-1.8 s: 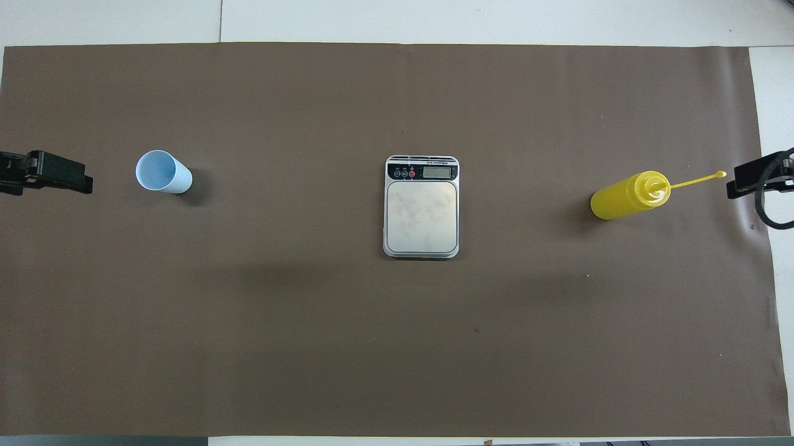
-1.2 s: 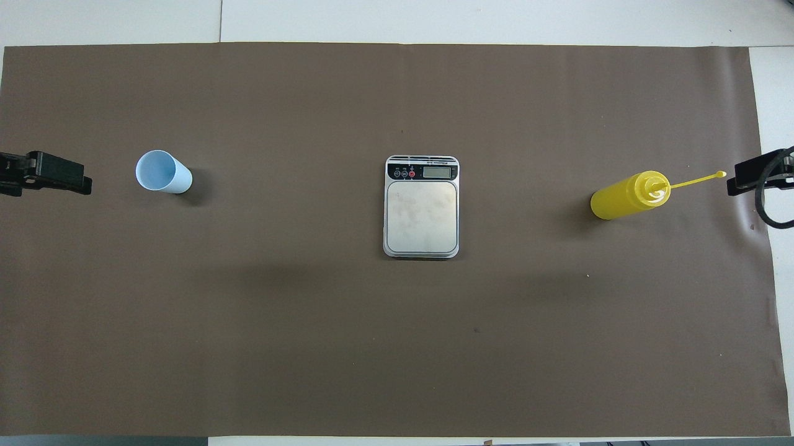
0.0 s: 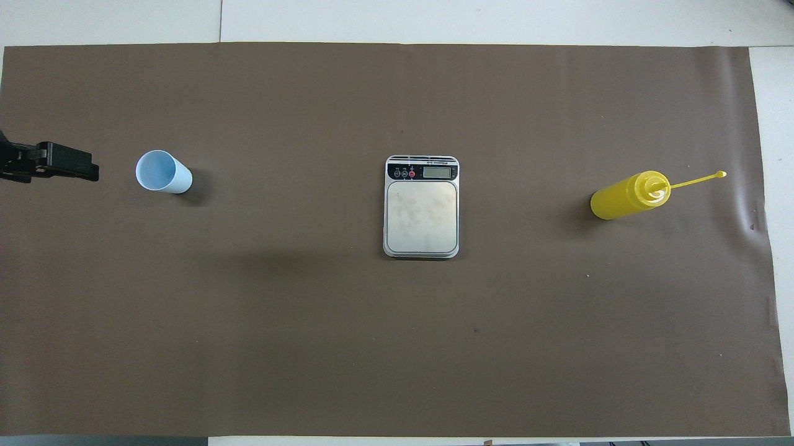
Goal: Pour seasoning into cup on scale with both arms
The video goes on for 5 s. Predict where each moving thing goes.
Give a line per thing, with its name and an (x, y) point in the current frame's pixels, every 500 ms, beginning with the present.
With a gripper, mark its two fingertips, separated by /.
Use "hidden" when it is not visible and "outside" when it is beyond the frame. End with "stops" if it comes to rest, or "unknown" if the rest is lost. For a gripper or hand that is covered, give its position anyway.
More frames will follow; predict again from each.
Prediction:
light blue cup: (164, 172) (164, 172) (164, 177) (165, 180) (204, 182) (340, 196) (405, 209) (419, 206) stops
robot's left gripper: (87, 167)/(21, 170) (132, 159)/(81, 162) (152, 179)/(117, 181) (139, 173)/(136, 173) (158, 169)/(156, 170) (322, 198)/(320, 199) (394, 213)/(392, 214) (401, 207)/(399, 207) (408, 202)/(395, 207) (385, 186)/(337, 201) (268, 170)/(214, 180)
robot's right gripper: outside outside outside (746, 200)/(745, 154) (717, 205)/(716, 162) (680, 199)/(677, 156) (663, 211)/(663, 167) (638, 220)/(638, 176) (627, 222)/(627, 178) (615, 219)/(616, 176) (609, 209)/(610, 179)

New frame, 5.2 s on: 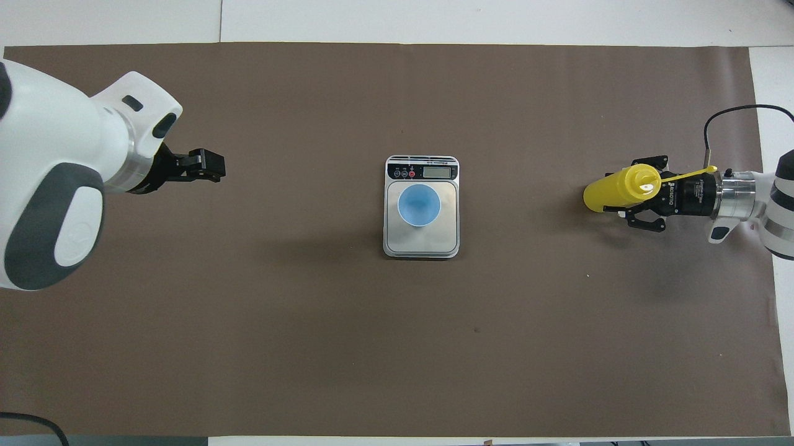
yellow squeeze bottle: (623, 188) (610, 171) (555, 150) (513, 151) (496, 152) (485, 156) (478, 156) (485, 150) (485, 141) (471, 134) (465, 132)
robot's left gripper: (213, 170)/(155, 178) (123, 182)/(59, 187) (69, 187)/(1, 192) (55, 191)/outside (64, 195)/outside stops
robot's right gripper: (604, 206)/(605, 176) (593, 188)/(596, 158) (550, 172)/(552, 140) (521, 170)/(521, 138) (511, 161)/(507, 130) (507, 156)/(497, 126) (496, 153)/(480, 127) (501, 145)/(483, 122) (501, 136)/(483, 112) (488, 128)/(469, 105) (478, 127)/(456, 106)

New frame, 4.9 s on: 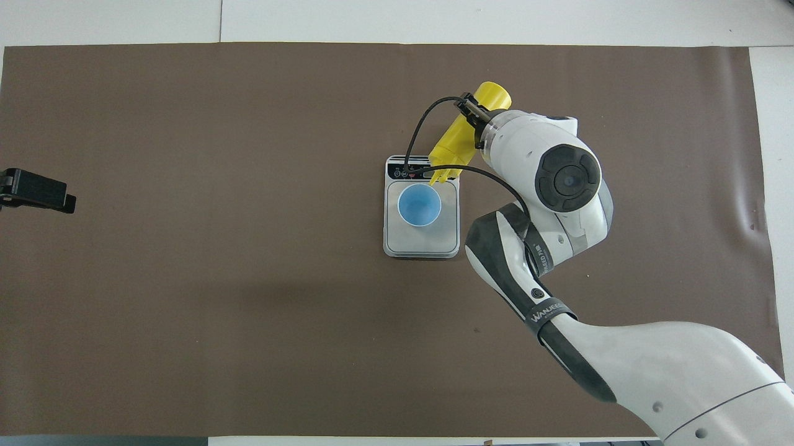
yellow squeeze bottle: (468, 131) (456, 136) (461, 135) (487, 124) (514, 113) (541, 101) (624, 133) (642, 176) (636, 200) (629, 211) (629, 214)
robot's right gripper: (485, 126)/(464, 104) (474, 129)/(450, 110) (480, 126)/(455, 107) (480, 124)/(456, 105) (494, 115)/(482, 85) (540, 118)/(543, 83) (603, 153)/(613, 120) (619, 196)/(629, 167) (611, 216)/(621, 189) (606, 225)/(615, 198) (608, 233)/(620, 196)

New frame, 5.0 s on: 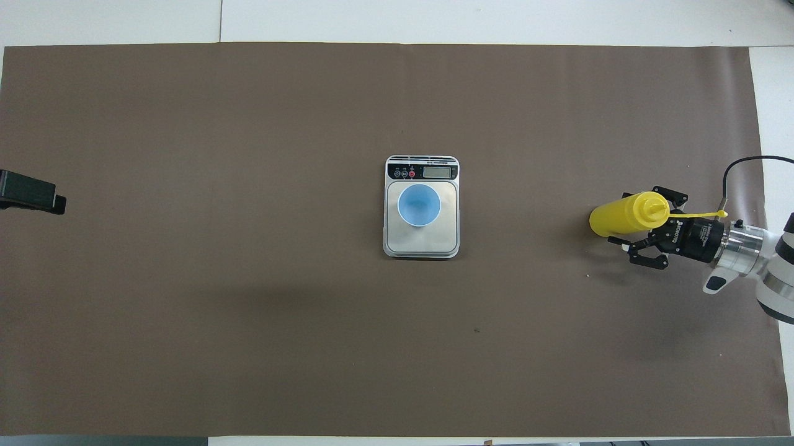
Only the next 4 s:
robot's right gripper: (608, 234)/(621, 196) (633, 241)/(646, 198) (672, 251)/(682, 205) (751, 220)/(747, 164) (772, 198)/(742, 144) (740, 201)/(696, 151) (752, 190)/(684, 173) (781, 187)/(714, 189) (772, 186)/(705, 190)

